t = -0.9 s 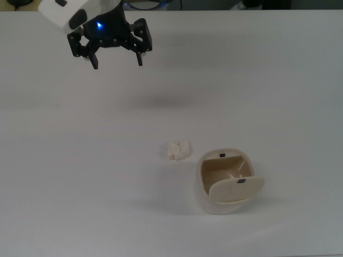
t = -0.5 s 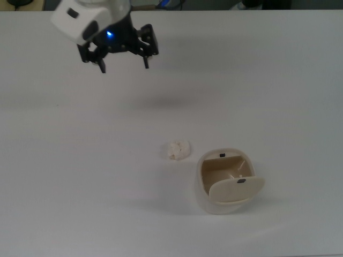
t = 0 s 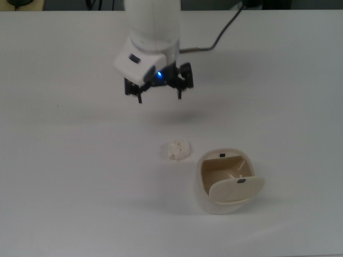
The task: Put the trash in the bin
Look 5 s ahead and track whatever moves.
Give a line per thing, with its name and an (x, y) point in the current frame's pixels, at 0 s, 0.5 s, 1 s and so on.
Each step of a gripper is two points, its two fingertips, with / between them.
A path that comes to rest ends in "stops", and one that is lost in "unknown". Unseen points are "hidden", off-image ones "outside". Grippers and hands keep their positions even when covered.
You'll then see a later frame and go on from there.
crumpled white paper ball: (179, 150) (179, 150) (179, 150) (177, 151) (175, 152) (164, 147) (179, 142) (211, 146) hidden hidden hidden
gripper: (143, 101)/(178, 97) (156, 130)/(189, 129) (162, 141)/(193, 142) (167, 144)/(189, 145) (174, 146)/(182, 146) (162, 142)/(170, 142) (177, 138)/(184, 139) (215, 141)/(222, 143) (220, 150)/(240, 155) (205, 134)/(244, 142) (152, 76)/(191, 79)

